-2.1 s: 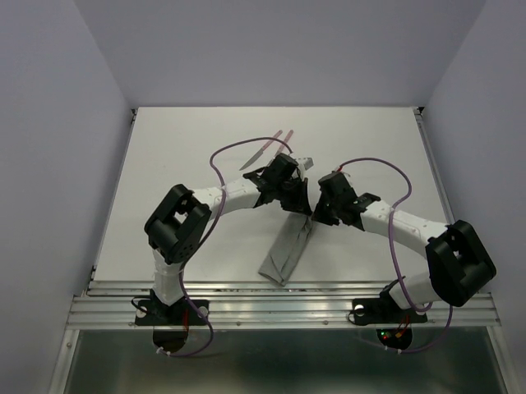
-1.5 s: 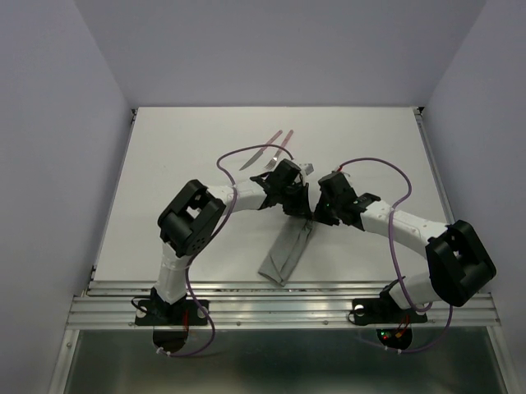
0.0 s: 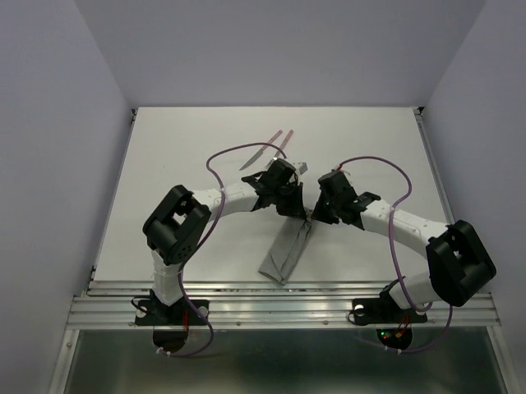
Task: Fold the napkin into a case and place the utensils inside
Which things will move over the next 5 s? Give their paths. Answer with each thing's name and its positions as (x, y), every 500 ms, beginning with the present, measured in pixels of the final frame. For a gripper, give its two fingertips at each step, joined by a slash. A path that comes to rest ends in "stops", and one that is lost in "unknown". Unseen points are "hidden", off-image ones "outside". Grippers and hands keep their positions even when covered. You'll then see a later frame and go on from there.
robot's left gripper: (306, 217)/(306, 217) (309, 220)/(309, 220) (313, 219)/(313, 219) (315, 219)/(315, 219) (311, 222)/(311, 222) (305, 215)/(306, 215) (295, 212)/(307, 215) (299, 214)/(309, 216) (304, 214)/(310, 215) (308, 216)/(308, 216) (314, 218)/(314, 218)

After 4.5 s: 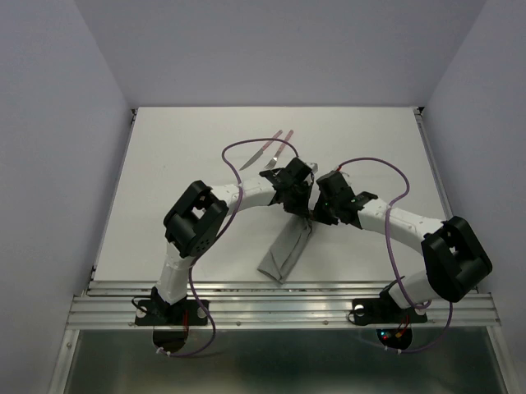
robot's left gripper: (308, 216)/(308, 216) (314, 218)/(314, 218) (319, 220)/(319, 220) (313, 219)/(319, 219) (311, 217)/(318, 217) (306, 217)/(306, 217) (303, 217)/(303, 217) (310, 216)/(310, 216) stops

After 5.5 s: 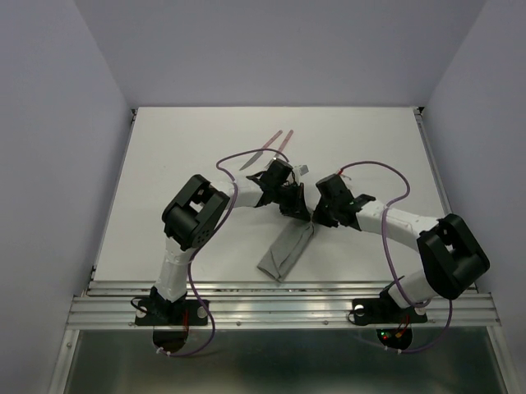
robot's left gripper: (310, 219)/(310, 219) (310, 219)/(310, 219) (309, 219)/(309, 219) (309, 215)/(309, 215) (307, 228)/(307, 228) (310, 235)/(310, 235) (312, 235)/(312, 235) (311, 233)/(311, 233) (303, 231)/(303, 231) (304, 231)/(304, 231) (308, 231)/(308, 231)

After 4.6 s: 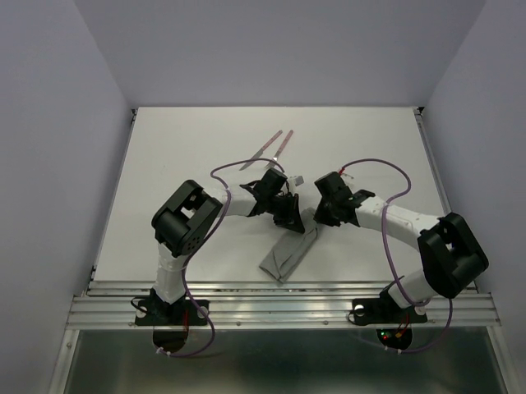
gray cloth napkin: (292, 246) (296, 248) (298, 249) (298, 249) (299, 242) (300, 235) stops
robot's left gripper: (304, 231)/(304, 231) (309, 232)/(309, 232) (310, 232)/(310, 232) (309, 231)/(309, 231) (306, 225)/(306, 225) (297, 216)/(297, 216) (297, 213)/(297, 213) (297, 215)/(297, 215) (300, 220)/(300, 220) (302, 229)/(302, 229) (289, 238)/(289, 238)
robot's right gripper: (318, 219)/(318, 219) (318, 216)/(318, 216) (317, 222)/(317, 222) (317, 221)/(317, 221) (318, 218)/(318, 218) (325, 210)/(326, 211) (327, 207)/(333, 211) (330, 209)/(332, 210) stops

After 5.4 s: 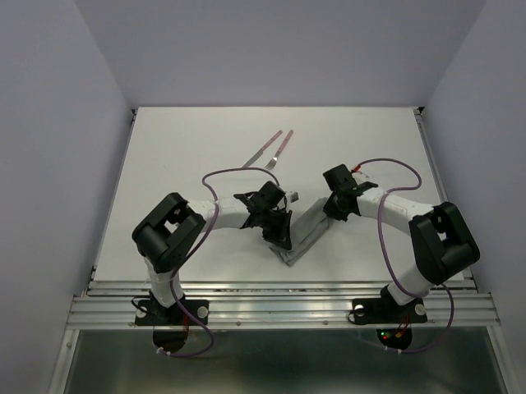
gray cloth napkin: (302, 232) (303, 233) (305, 233) (305, 233) (304, 233) (306, 233) (313, 235) (326, 236) (336, 243) (335, 242) (330, 237)
robot's left gripper: (291, 248)/(291, 248) (298, 225)/(298, 225) (295, 228)/(309, 235) (299, 237)/(316, 250) (301, 239)/(310, 246) (304, 239)/(306, 240) (312, 244)/(313, 245) (322, 245)/(323, 245) (331, 246)/(331, 247) (331, 242)/(331, 242) (322, 235)/(322, 235)
robot's right gripper: (330, 213)/(330, 213) (329, 210)/(333, 212) (364, 204)/(373, 213) (363, 212)/(376, 223) (362, 214)/(375, 224) (361, 214)/(374, 225) (360, 215)/(373, 225) (362, 201)/(375, 212) (367, 190)/(380, 201) stops

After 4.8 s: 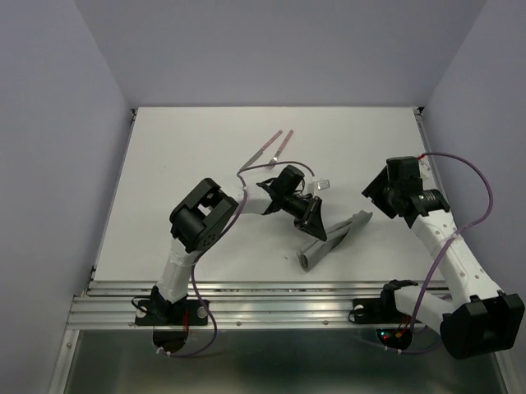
gray cloth napkin: (332, 239) (326, 233) (323, 231) (322, 229) (322, 227) stops
pink-handled fork: (279, 150) (279, 150) (279, 150) (279, 150) (279, 150) (279, 150) (279, 150) (279, 150) (279, 151) (277, 160) (274, 169)
robot's left gripper: (325, 238)/(326, 238) (314, 231)/(317, 231) (296, 219)/(306, 220) (294, 226)/(294, 226) (293, 239)/(293, 239) (294, 230)/(294, 230) (282, 189)/(295, 192) (265, 147)/(282, 149) (267, 151)/(282, 154) (276, 155)/(282, 156) (273, 168)/(275, 168)
robot's right gripper: (366, 192)/(380, 204) (360, 199)/(372, 208) (350, 207)/(352, 208) (345, 206)/(345, 206) (346, 206)/(346, 206) (347, 205)/(347, 205) (347, 186)/(351, 189) (353, 191)/(362, 197) (355, 196)/(364, 203) (354, 205)/(363, 212) (353, 207)/(362, 214)

